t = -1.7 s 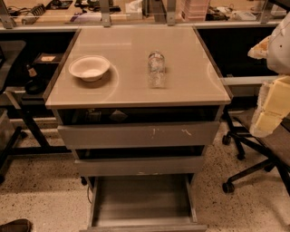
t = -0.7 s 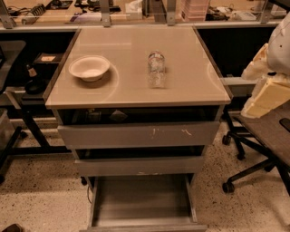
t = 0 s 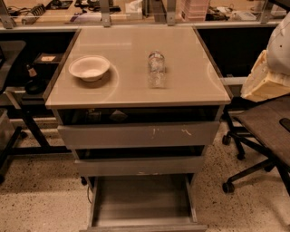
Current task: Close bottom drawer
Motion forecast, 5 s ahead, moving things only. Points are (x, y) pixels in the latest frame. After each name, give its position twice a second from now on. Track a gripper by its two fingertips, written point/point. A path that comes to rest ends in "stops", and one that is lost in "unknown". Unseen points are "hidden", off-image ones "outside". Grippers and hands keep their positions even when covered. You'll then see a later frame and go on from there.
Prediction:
robot gripper with yellow fingers: (242, 97)/(242, 92) (239, 110)/(239, 104) (235, 123)/(235, 117) (230, 142)/(230, 137) (226, 170)/(226, 165) (225, 171)/(225, 166) (217, 188)/(217, 183) (208, 206)/(208, 202) (205, 213)/(205, 209) (200, 223)/(200, 219) (194, 230)/(194, 227)

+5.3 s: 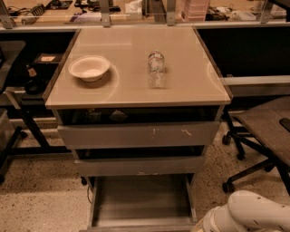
grey bottom drawer: (143, 204) (143, 204) (143, 204) (143, 204) (143, 204) (143, 204) (143, 204) (143, 204) (143, 204) (142, 201) (142, 198)
robot gripper with yellow fingers: (191, 230)/(191, 230) outside outside outside outside outside outside outside outside (174, 230)/(174, 227) (171, 226)/(171, 222)

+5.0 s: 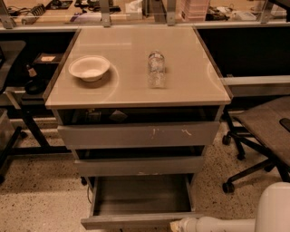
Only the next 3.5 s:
grey bottom drawer: (142, 198) (142, 193) (142, 186) (141, 182) (141, 180) (141, 178) stops
robot gripper with yellow fingers: (171, 226)/(171, 222) (169, 219)/(170, 216) (168, 207)/(169, 204) (166, 200)/(168, 197) (165, 199)/(167, 196) (165, 195)/(167, 192) (165, 190)/(168, 188) (172, 194)/(174, 191)

